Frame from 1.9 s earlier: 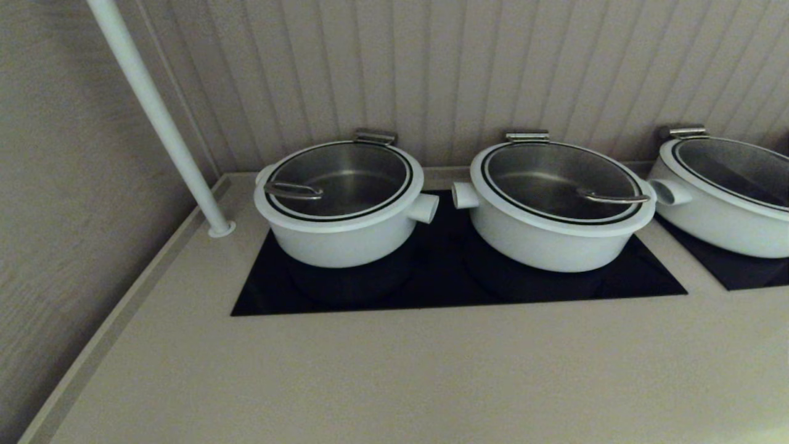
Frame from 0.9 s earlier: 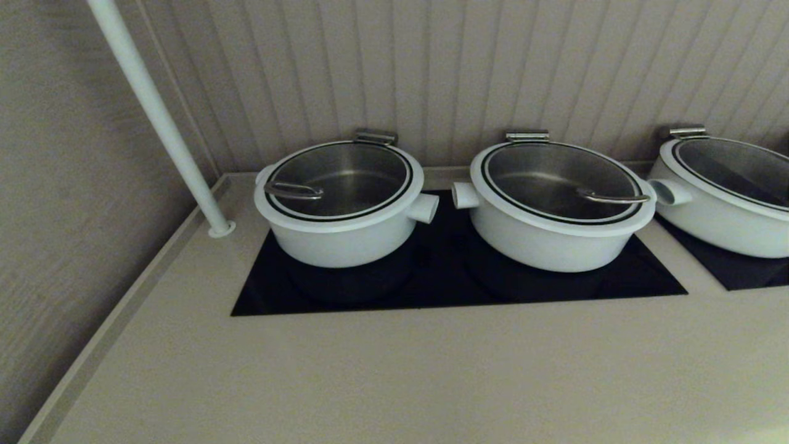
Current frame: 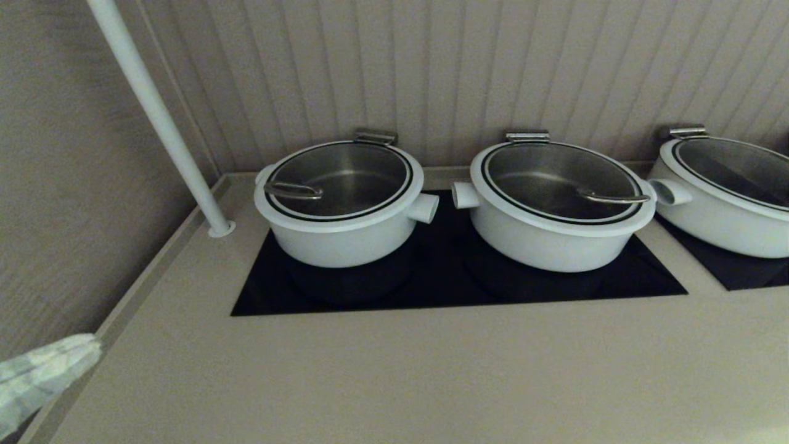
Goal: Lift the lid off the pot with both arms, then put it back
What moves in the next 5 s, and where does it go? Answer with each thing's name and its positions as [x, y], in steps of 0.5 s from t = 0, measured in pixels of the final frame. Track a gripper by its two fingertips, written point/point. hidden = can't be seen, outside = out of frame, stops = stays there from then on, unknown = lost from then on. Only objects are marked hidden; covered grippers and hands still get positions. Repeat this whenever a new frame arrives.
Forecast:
robot's left gripper: [100, 335]/[102, 338] [229, 297]/[230, 299] [295, 273]/[296, 274] [312, 241]/[313, 243] [314, 225]/[315, 226] [302, 209]/[303, 210] [301, 188]/[303, 189] [302, 179]/[304, 180] [301, 165]/[303, 166] stops
robot's right gripper: outside outside outside outside outside outside outside outside outside outside [692, 309]/[694, 307]

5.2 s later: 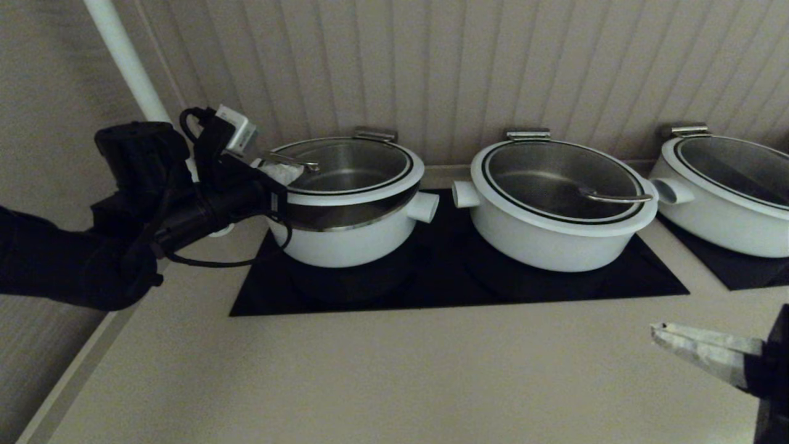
robot's left gripper: [300, 164]/[302, 164] [298, 160]/[300, 160] [298, 152]/[300, 153] [300, 153]/[301, 153] [300, 152]/[301, 153] [298, 149]/[299, 150] [296, 145]/[298, 146] stops
robot's right gripper: [645, 322]/[646, 319] [545, 283]/[545, 280] [468, 231]/[469, 229] [420, 233]/[421, 231] [403, 229]/[405, 227] [397, 214]/[398, 212] [392, 203]/[393, 201] [385, 197]/[387, 195] [383, 185]/[384, 184] stops

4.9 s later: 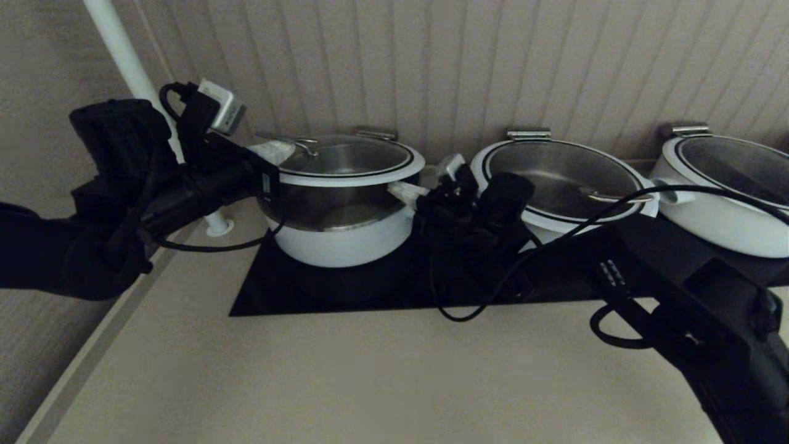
robot's left gripper: [292, 141]/[293, 142] [290, 141]/[292, 142] [287, 151]/[289, 151] [275, 155]/[277, 156] [261, 182]/[263, 183] [259, 223]/[261, 224] [273, 203]/[275, 204] [283, 183]/[284, 184] [288, 171]/[290, 172] stops
robot's right gripper: [386, 182]/[387, 180] [382, 179]/[383, 178] [379, 165]/[380, 163] [379, 164]/[380, 163] [382, 162]/[383, 161] [387, 156]/[388, 155] [390, 152]/[391, 151] [388, 153]/[389, 152] [382, 155]/[384, 154] [382, 156]/[383, 155] [387, 170]/[388, 169]

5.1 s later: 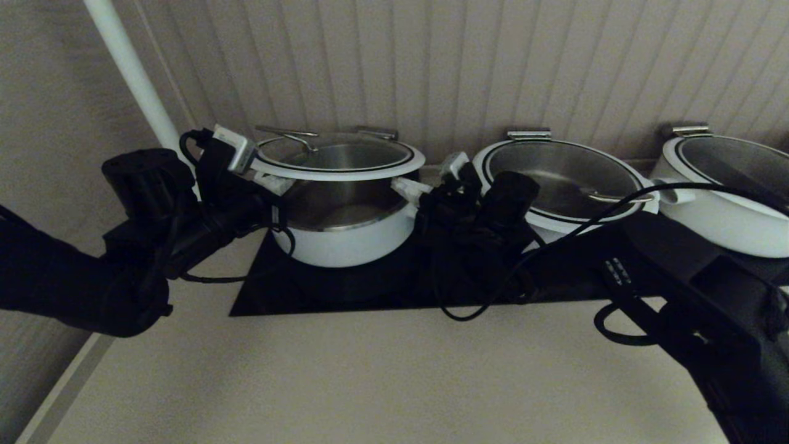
robot's right gripper: [390, 178]/[391, 176] [413, 197]/[414, 196] [468, 178]/[470, 177] [599, 171]/[601, 170] [719, 239]/[722, 238] [765, 322]/[768, 321] outside outside stops

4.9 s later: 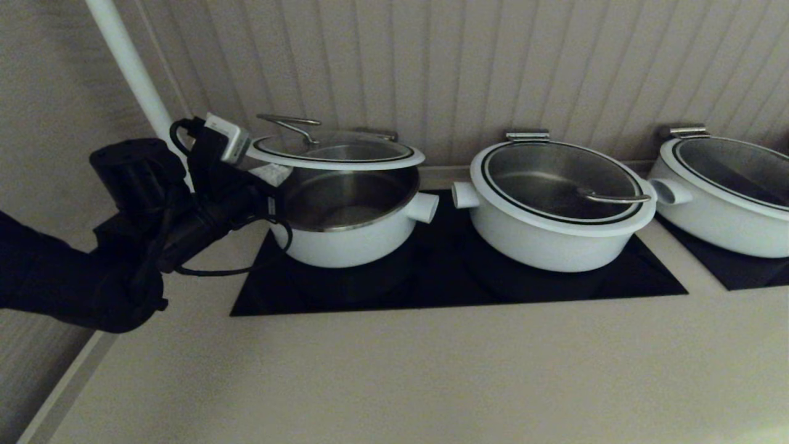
white-rimmed glass pot lid: [333, 149] [333, 149] [333, 149] [333, 149] [333, 149] [333, 148] [333, 143] [333, 135] [334, 128] [334, 120] [335, 112]
robot's left gripper: [289, 161]/[291, 162] [289, 161]/[291, 162] [289, 161]/[290, 162] [289, 162]/[291, 162] [288, 160]/[290, 161] [288, 159]/[290, 160] [286, 149]/[288, 149] [285, 136]/[287, 137] [283, 114]/[285, 114] [282, 106]/[284, 106] [280, 84]/[281, 85]

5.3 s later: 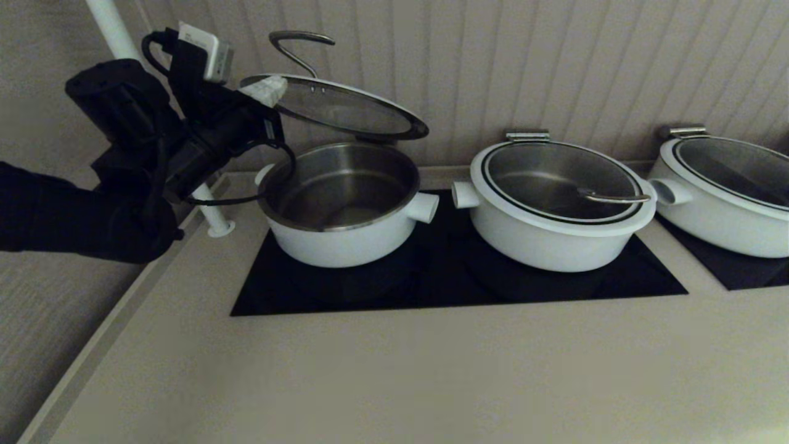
white-rimmed glass pot lid: [335, 107] [335, 104] [338, 94] [339, 87] stops
robot's left gripper: [280, 76]/[282, 77] [286, 73]/[288, 74] [290, 55]/[292, 56] [291, 42]/[293, 43] [292, 32]/[294, 32] [293, 23]/[295, 24] [293, 25]/[294, 26] [291, 37]/[293, 37] [281, 64]/[284, 64] [265, 44]/[267, 45] [265, 8]/[267, 9]

